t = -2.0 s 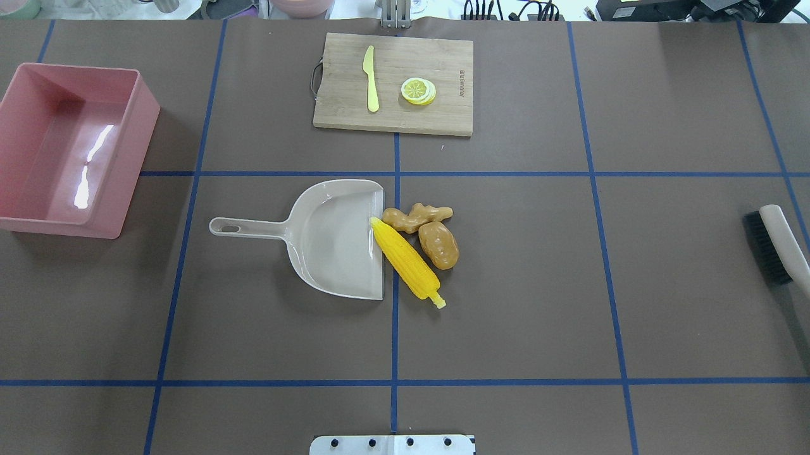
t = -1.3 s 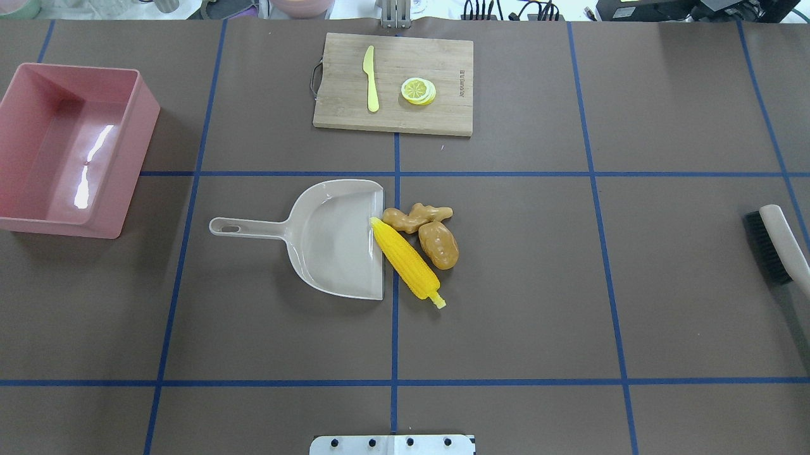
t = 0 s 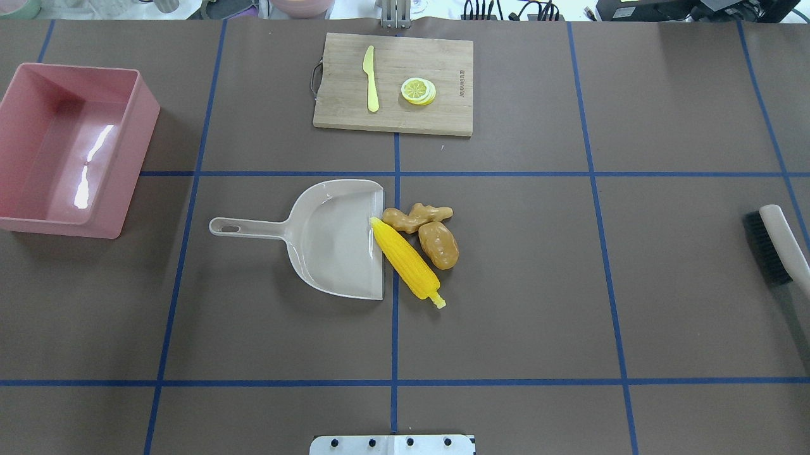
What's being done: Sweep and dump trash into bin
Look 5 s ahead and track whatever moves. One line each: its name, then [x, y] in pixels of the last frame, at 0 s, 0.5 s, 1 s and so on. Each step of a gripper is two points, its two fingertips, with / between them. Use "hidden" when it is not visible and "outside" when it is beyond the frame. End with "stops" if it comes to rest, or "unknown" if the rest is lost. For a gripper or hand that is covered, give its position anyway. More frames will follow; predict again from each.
robot's left gripper: outside outside outside/[33, 134] [132, 101]/[157, 138] [182, 112]/[202, 154] [192, 115]/[210, 158] [208, 118]/[222, 165] [217, 124]/[226, 174] [232, 164]/[235, 214] [247, 189]/[246, 238] [253, 203]/[252, 251]
robot's right gripper: outside outside outside outside outside outside outside outside outside outside [793, 326]/[807, 324]

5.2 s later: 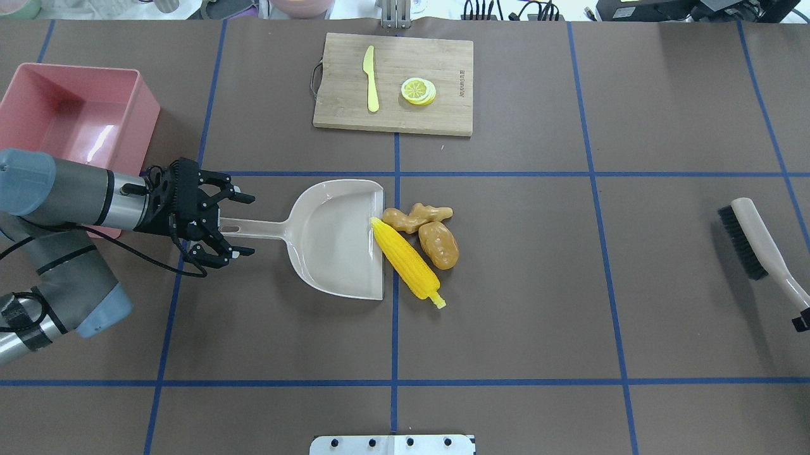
white brush with black bristles: [762, 254] [687, 269] [622, 282] [512, 290] [472, 294] [440, 294] [407, 290] [373, 287] [364, 278] [389, 242] [451, 200]
yellow corn cob: [408, 262] [408, 262] [408, 262] [408, 262] [404, 264] [393, 269] [380, 274] [367, 278] stops
brown potato: [438, 245] [438, 245] [438, 245] [438, 245] [430, 246] [408, 245] [380, 236] [352, 227] [343, 226] stops
robot's left gripper: [255, 203]/[255, 250] [269, 205]/[270, 250] [279, 216]/[281, 261] [283, 220]/[285, 264] [285, 222]/[288, 266] [286, 221]/[290, 265] stops
robot's right gripper: [777, 326]/[790, 324] [679, 342]/[693, 342] [582, 347]/[597, 348] [512, 357]/[528, 357] [468, 358]/[484, 358] [433, 357]/[449, 357] [396, 351]/[412, 351] [359, 346]/[375, 347] [345, 339]/[362, 341] [385, 303]/[403, 303] [467, 250]/[484, 248]

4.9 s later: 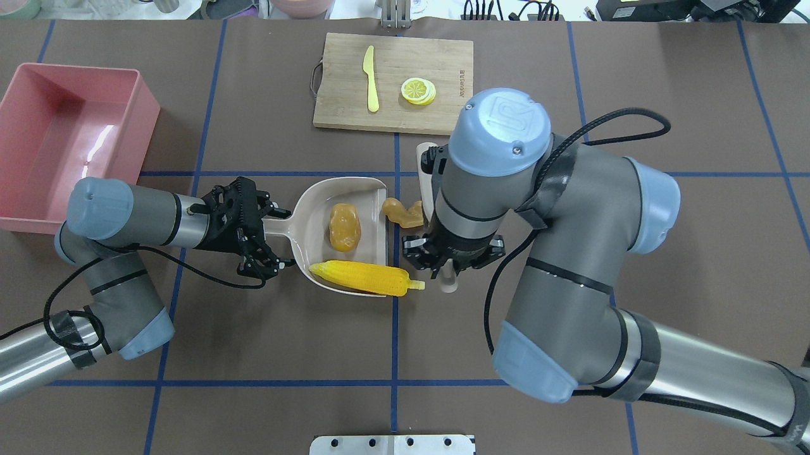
white brush with black bristles: [433, 210] [473, 194] [454, 215] [417, 233] [382, 246] [369, 245] [419, 214] [523, 183] [649, 176] [698, 190] [735, 216]
yellow corn cob: [366, 277] [366, 277] [366, 277] [366, 276] [365, 276] [365, 275] [366, 274] [369, 272] [375, 266] stops
brown potato: [344, 227] [344, 227] [344, 227] [344, 226] [333, 230] [324, 233] [324, 233] [326, 232] [329, 231] stops
tan ginger root: [415, 215] [415, 215] [408, 215] [386, 215] [362, 219] [348, 221] [349, 221] [350, 219] [350, 216] stops
robot's left gripper: [289, 218]/[293, 262] [289, 217]/[293, 261] [288, 217]/[293, 261] [288, 217]/[293, 260] [288, 216]/[293, 260] [288, 216]/[293, 260] [288, 217]/[293, 260] [290, 219]/[295, 257] [294, 226]/[297, 250] [296, 229]/[298, 246] [298, 228]/[300, 244]
robot's right gripper: [452, 260]/[468, 259] [484, 252]/[499, 250] [466, 275]/[480, 272] [421, 295]/[436, 293] [382, 309]/[398, 307] [367, 311]/[383, 309] [404, 284]/[421, 283] [549, 236]/[565, 234] [667, 240]/[684, 237] [731, 263]/[748, 262] [773, 292]/[789, 291]

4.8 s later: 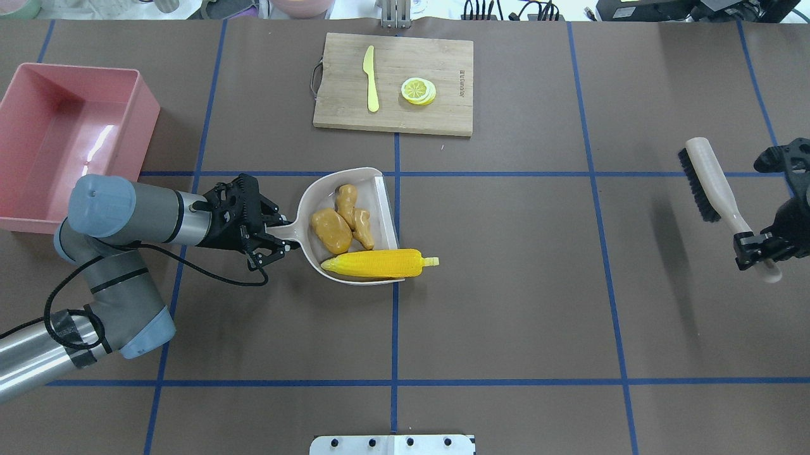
white dustpan: [333, 227] [332, 221] [326, 200] [321, 176] [302, 146] [277, 111] [210, 82] [158, 79] [117, 95] [94, 102] [88, 101]
white brush with black bristles: [719, 198] [751, 234] [771, 251] [774, 254] [774, 256] [773, 258] stops
yellow corn cob: [378, 263] [379, 261] [373, 244] [373, 215] [359, 171] [337, 118] [258, 57] [185, 47] [120, 77] [97, 93] [98, 99]
brown potato: [332, 230] [330, 225] [322, 203] [315, 183] [297, 155] [272, 121] [200, 88] [146, 90] [106, 120] [74, 149] [54, 172]
tan ginger root: [353, 215] [354, 208] [350, 185] [342, 164] [319, 134] [287, 96] [209, 64] [150, 68] [108, 99] [79, 120] [64, 132]
robot's left gripper: [297, 229]/[299, 245] [299, 225]/[301, 242] [287, 203]/[289, 221] [279, 182]/[285, 199] [272, 184]/[281, 197] [242, 141]/[254, 153] [198, 108]/[213, 113] [115, 127]/[129, 123] [101, 148]/[106, 133] [103, 146]/[100, 127] [101, 142]/[101, 123]
robot's right gripper: [752, 274]/[769, 273] [788, 310]/[803, 309] [803, 326]/outside [807, 330]/outside [808, 332]/outside [808, 332]/outside [800, 328]/outside outside outside outside outside

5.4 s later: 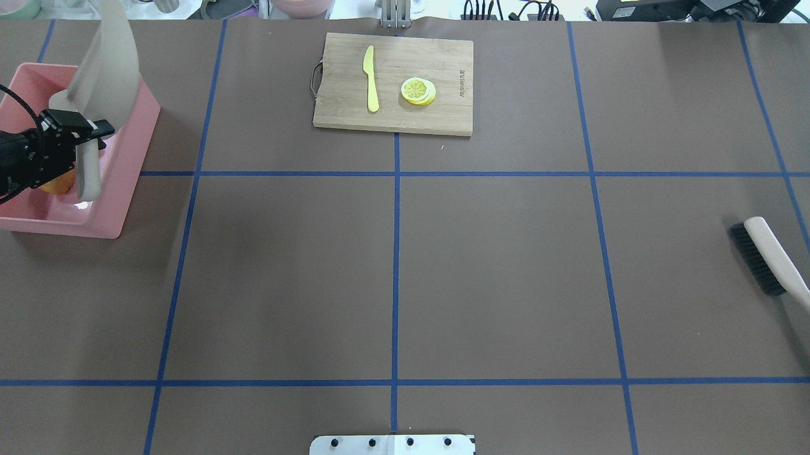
white dustpan: [103, 88] [136, 88] [179, 93] [221, 121] [261, 168] [300, 215] [310, 236] [317, 248] [323, 252] stops
robot's left gripper: [105, 140]/[113, 128] [121, 145]/[135, 144] [139, 136]/[152, 148] [175, 136]/[186, 153] [227, 184]/[233, 201] [260, 212]/[260, 229] [270, 236]/[268, 252] [280, 244]/[278, 261] [286, 244]/[284, 260] [285, 243]/[282, 259] [281, 235]/[277, 266]

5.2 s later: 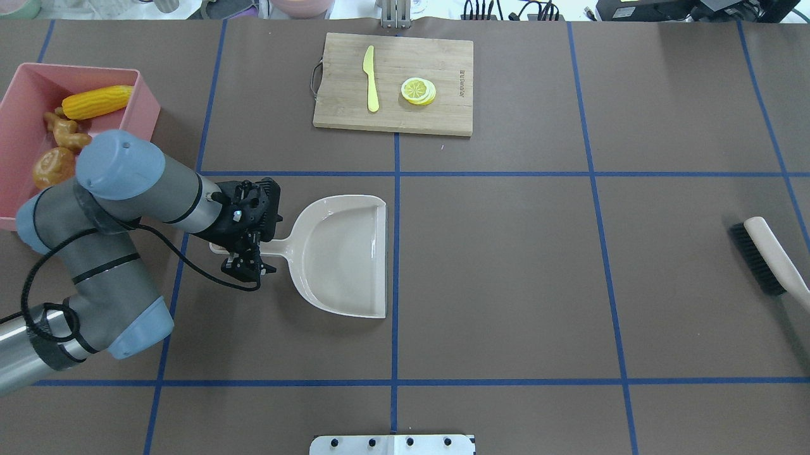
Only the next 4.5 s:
robot's left gripper: [278, 226]/[272, 269] [232, 187]/[229, 237] [121, 127]/[131, 176] outside outside outside outside outside outside outside

